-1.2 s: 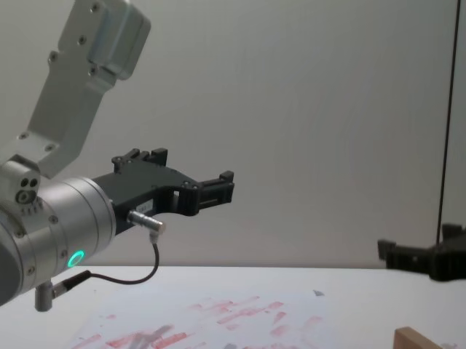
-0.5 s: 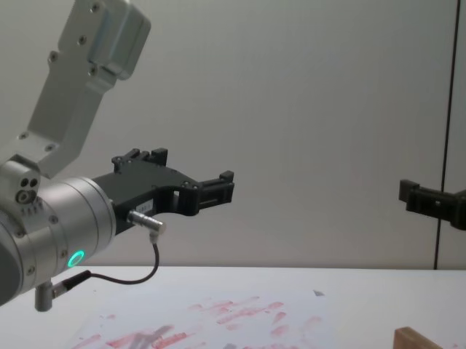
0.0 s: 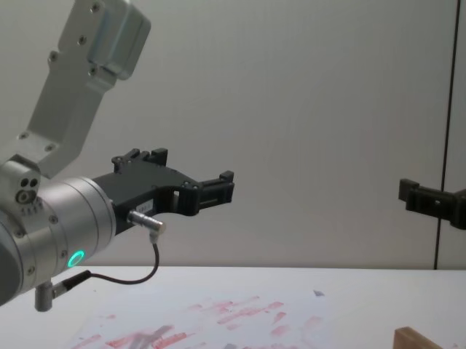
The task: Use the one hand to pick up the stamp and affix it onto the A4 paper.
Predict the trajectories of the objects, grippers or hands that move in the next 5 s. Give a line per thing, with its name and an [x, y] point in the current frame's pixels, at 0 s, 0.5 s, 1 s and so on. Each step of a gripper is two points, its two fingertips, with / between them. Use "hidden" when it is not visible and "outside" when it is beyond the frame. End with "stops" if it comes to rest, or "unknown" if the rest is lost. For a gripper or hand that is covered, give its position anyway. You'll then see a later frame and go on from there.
wooden block stamp: [415, 348] [415, 348] [415, 348] [415, 348] [415, 348] [415, 348] [413, 347] [410, 347] [403, 342] [348, 285] [302, 290]
robot's right gripper: [400, 190]/[464, 179] [400, 191]/[464, 179] [416, 233]/outside [428, 310]/outside [402, 348]/outside outside/[448, 336] outside/[426, 343] outside outside/[400, 345] [332, 286]/[345, 280] [282, 289]/[295, 282]

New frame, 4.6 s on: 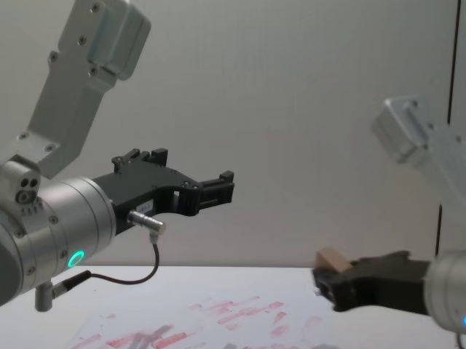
wooden block stamp: [333, 275] [295, 294] [291, 340] [290, 340] [298, 337] [342, 315] [406, 322] [438, 332] [446, 340] [441, 348] [441, 348]
robot's right gripper: [316, 278]/[330, 272] [280, 298]/[292, 291] outside/[292, 341] outside [281, 345]/[293, 338] [315, 304]/[328, 299] [389, 331]/[403, 325] [433, 344]/[447, 338] [429, 345]/[452, 335] outside/[465, 328] unknown

